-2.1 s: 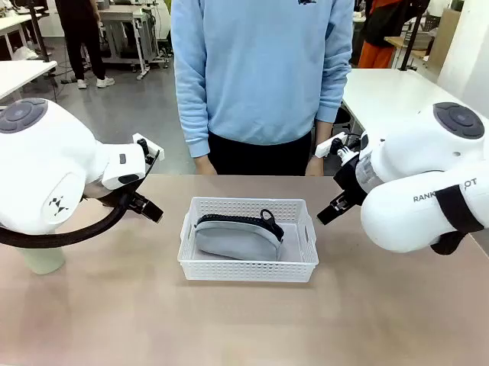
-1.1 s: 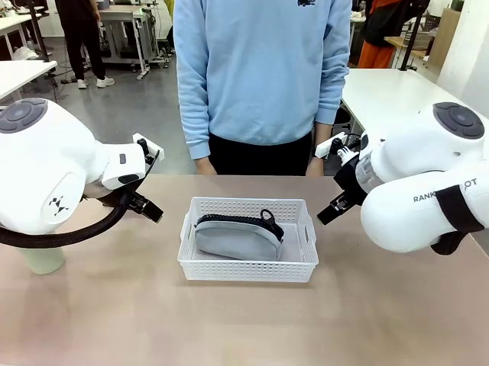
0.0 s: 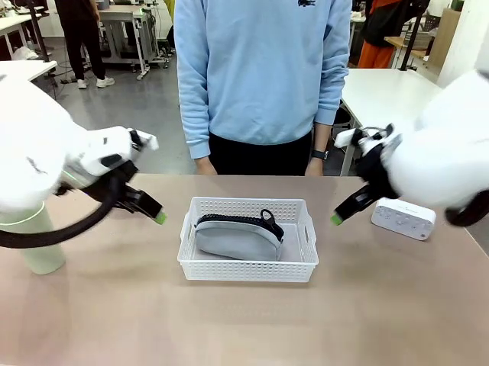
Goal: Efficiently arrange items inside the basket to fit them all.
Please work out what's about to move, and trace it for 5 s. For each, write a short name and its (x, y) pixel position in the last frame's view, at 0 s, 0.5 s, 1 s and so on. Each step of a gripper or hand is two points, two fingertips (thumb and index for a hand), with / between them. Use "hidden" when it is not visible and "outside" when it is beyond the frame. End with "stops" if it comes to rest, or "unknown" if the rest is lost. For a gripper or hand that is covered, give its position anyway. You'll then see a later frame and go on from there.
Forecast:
gray zippered pouch: (239, 237) (239, 237) (239, 237) (240, 237) (254, 231) (282, 223) (283, 230) (283, 232) stops
hand on the left: (217, 181)/(212, 191) (216, 180)/(211, 189) (212, 175)/(208, 183) (213, 198)/(212, 211) (237, 199)/(233, 215) (283, 175)/(272, 194) (283, 188)/(274, 206) (279, 199)/(274, 211) (264, 203)/(256, 219) (201, 176)/(196, 185) (193, 179)/(189, 188)
hand on the right: (305, 181)/(309, 190) (304, 180)/(309, 188) (300, 175)/(306, 181) (269, 206)/(269, 201) (259, 221)/(262, 216) (277, 217)/(293, 223) (280, 231)/(295, 235) (280, 233)/(295, 236) (282, 225)/(296, 228) (299, 177)/(304, 185) (284, 178)/(289, 187)
robot's left gripper: (165, 223)/(139, 211) (74, 184)/(59, 181) outside outside outside stops
robot's right gripper: (354, 209)/(328, 223) (454, 192)/(437, 183) outside outside outside outside (470, 175)/(453, 174) (464, 190)/(468, 218) (466, 197)/(468, 222) (450, 187)/(448, 208) (419, 186)/(407, 198)

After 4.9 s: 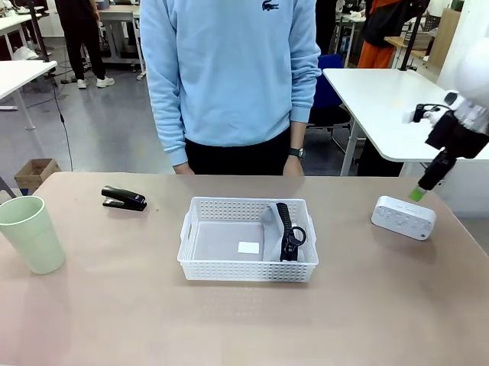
hand on the left: (194, 178)/(190, 188) (189, 182)/(186, 191) (191, 180)/(187, 189) (204, 179)/(200, 188) (216, 178)/(210, 187) stops
hand on the right: (283, 178)/(289, 186) (287, 181)/(292, 190) (286, 180)/(291, 189) (294, 179)/(298, 188) (301, 179)/(307, 188) stops
robot's right gripper: (424, 184)/(412, 197) (415, 189)/(401, 200) (409, 197)/(394, 208) (412, 195)/(401, 210) (410, 190)/(407, 209) (407, 197)/(403, 216) (400, 209)/(398, 229) (399, 211)/(398, 230) (397, 225)/(397, 231) (398, 221)/(398, 232) (400, 219)/(400, 230)

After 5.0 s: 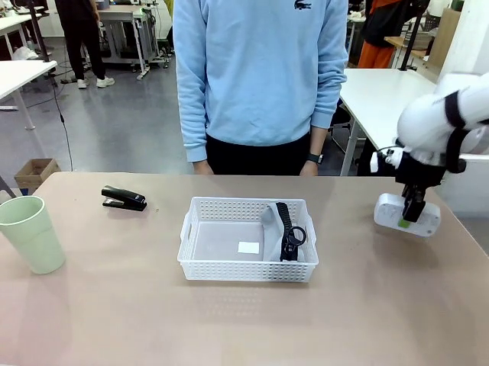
white rounded power strip: (407, 215) (441, 200) (434, 205) (391, 186) (320, 186) (247, 208) (237, 219) (233, 224) (228, 233) (230, 237) (233, 239)
robot's right gripper: (400, 219)/(400, 230) (437, 206)/(429, 211) (438, 213)/(426, 219) (428, 202)/(416, 208) (319, 180)/(305, 191) (242, 214)/(226, 228) (240, 219)/(225, 231) (238, 222)/(223, 234) (227, 237)/(213, 248) (233, 239)/(220, 250) (240, 235)/(219, 254)

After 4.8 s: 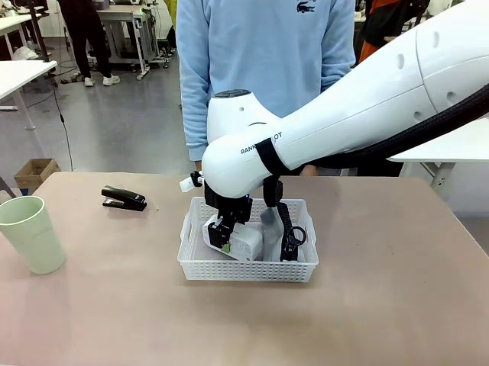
white rounded power strip: (232, 239) (233, 239) (233, 239) (233, 239) (233, 239) (233, 239) (232, 247) (230, 256) stops
hand on the left: (216, 178)/(211, 187) (216, 178)/(211, 187) (216, 177)/(211, 186) (216, 177)/(211, 186) (215, 176)/(210, 186) (217, 179)/(213, 191) (217, 208)/(215, 225) (213, 228)/(210, 245) (205, 191)/(198, 199) (191, 173)/(185, 180) (183, 182)/(179, 191)
hand on the right: (300, 183)/(306, 192) (301, 183)/(306, 192) (301, 183)/(306, 192) (301, 182)/(306, 192) (301, 180)/(306, 190) (271, 180)/(275, 190) (248, 208)/(248, 223) (244, 228)/(241, 245) (264, 190)/(265, 199) (282, 173)/(288, 181) (281, 180)/(286, 189)
robot's left gripper: outside outside outside outside outside outside outside outside outside outside (63, 160)/(49, 156)
robot's right gripper: (235, 240)/(222, 252) (240, 238)/(220, 255) (242, 229)/(220, 249) (270, 198)/(246, 204) (373, 202)/(369, 191) (474, 225)/(484, 193) (453, 220)/(461, 192) stops

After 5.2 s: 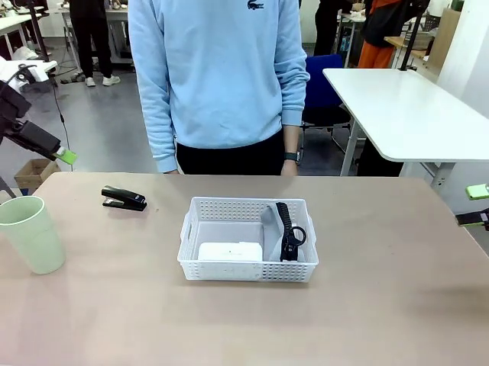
hand on the left: (181, 184)/(177, 193) (183, 182)/(179, 191) (191, 179)/(187, 188) (201, 177)/(196, 186) (208, 176)/(202, 185) (211, 176)/(206, 185) stops
hand on the right: (280, 179)/(286, 188) (278, 180)/(284, 189) (281, 180)/(286, 189) (289, 179)/(294, 189) (295, 180)/(301, 189) (298, 180)/(304, 189) stops
robot's left gripper: (71, 162)/(56, 157) (63, 158)/(49, 154) (107, 169)/(91, 162) (120, 189)/(102, 180) (123, 193)/(112, 176) (113, 206)/(122, 185) (103, 204)/(118, 184) (111, 206)/(125, 187) (114, 210)/(129, 192) (116, 214)/(129, 197) (122, 211)/(125, 206)

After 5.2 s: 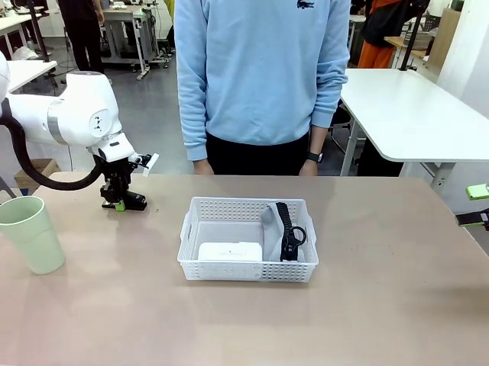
black stapler: (124, 199) (124, 199) (103, 179) (63, 181) (61, 187) (61, 185) (80, 161) (166, 180) (220, 201) (232, 213) (237, 224)
robot's left gripper: (120, 211)/(126, 202) (121, 210)/(126, 203) (105, 193)/(108, 186) (63, 195)/(62, 188) (66, 201)/(65, 193) (64, 200)/(63, 192) (74, 175)/(74, 166) (157, 189)/(160, 178) (221, 215)/(223, 204) (238, 222)/(235, 212) (241, 235)/(239, 225)

